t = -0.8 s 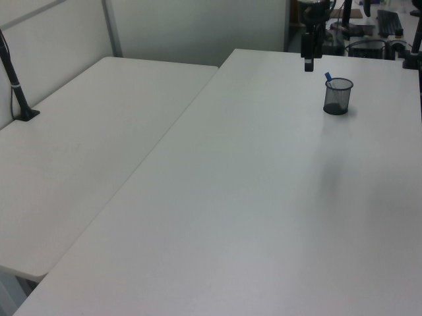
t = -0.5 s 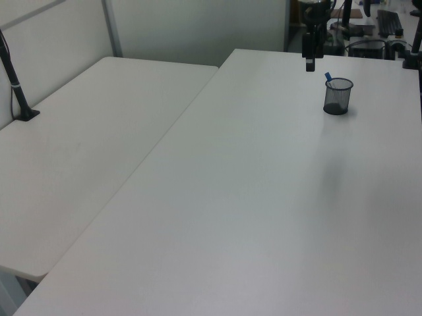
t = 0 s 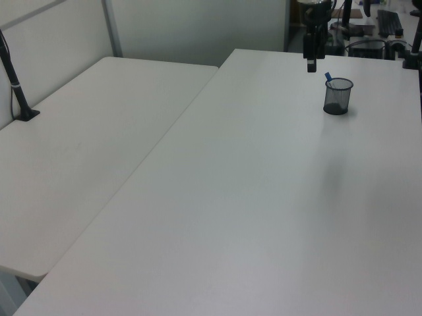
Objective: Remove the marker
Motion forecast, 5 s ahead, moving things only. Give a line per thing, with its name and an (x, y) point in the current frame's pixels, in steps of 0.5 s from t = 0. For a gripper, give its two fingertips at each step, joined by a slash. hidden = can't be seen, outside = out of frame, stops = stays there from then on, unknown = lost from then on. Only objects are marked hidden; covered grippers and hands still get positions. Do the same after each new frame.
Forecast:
blue and white marker: (336, 92) (336, 92) (336, 92) (336, 92) (336, 92) (336, 92) (335, 92) (334, 85) (330, 61) (319, 66) (311, 101)
gripper: (320, 59)/(312, 72) (320, 64)/(312, 77) (322, 62)/(313, 73) (335, 59)/(325, 68) (334, 66)/(324, 74) (331, 74)/(325, 80) (329, 79)/(327, 81) (328, 77)/(326, 79) (325, 44)/(323, 45) (316, 39)/(315, 40) (301, 85)/(300, 86)

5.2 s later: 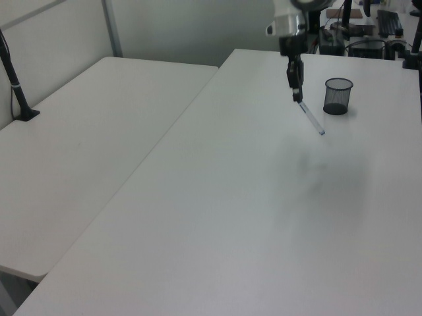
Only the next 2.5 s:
blue and white marker: (309, 115) (303, 145) (298, 154) stops
gripper: (299, 101)/(298, 103) (289, 134)/(288, 136) (282, 144)/(279, 150) (286, 109)/(278, 123) (305, 68)/(294, 82) unknown

